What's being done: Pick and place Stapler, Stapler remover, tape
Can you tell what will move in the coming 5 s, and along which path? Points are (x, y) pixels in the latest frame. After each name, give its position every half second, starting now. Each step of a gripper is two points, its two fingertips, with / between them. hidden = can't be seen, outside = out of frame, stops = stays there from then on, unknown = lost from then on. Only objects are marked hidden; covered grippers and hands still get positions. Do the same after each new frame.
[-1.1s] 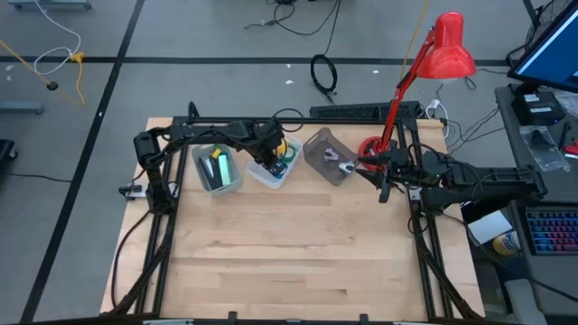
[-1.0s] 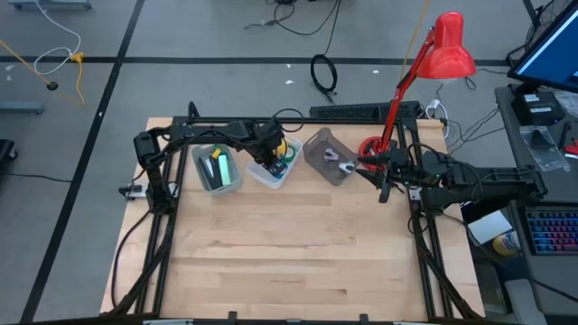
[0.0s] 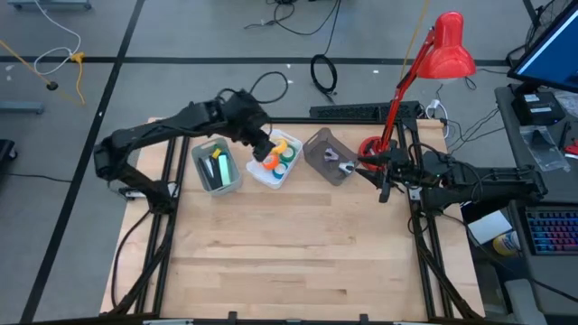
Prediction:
robot's left gripper: (270, 138)/(275, 145) (266, 150)/(269, 160) (244, 162)/(245, 171) (226, 174)/(225, 182) (214, 175)/(214, 184) (214, 175)/(215, 184) (216, 173)/(217, 183) (223, 183)/(223, 194) stops
robot's right gripper: (356, 169)/(358, 159) (356, 169)/(358, 159) (357, 172)/(359, 163) (362, 171)/(365, 162) (367, 174)/(369, 166) (369, 181)/(370, 174) (364, 187)/(366, 179) stops

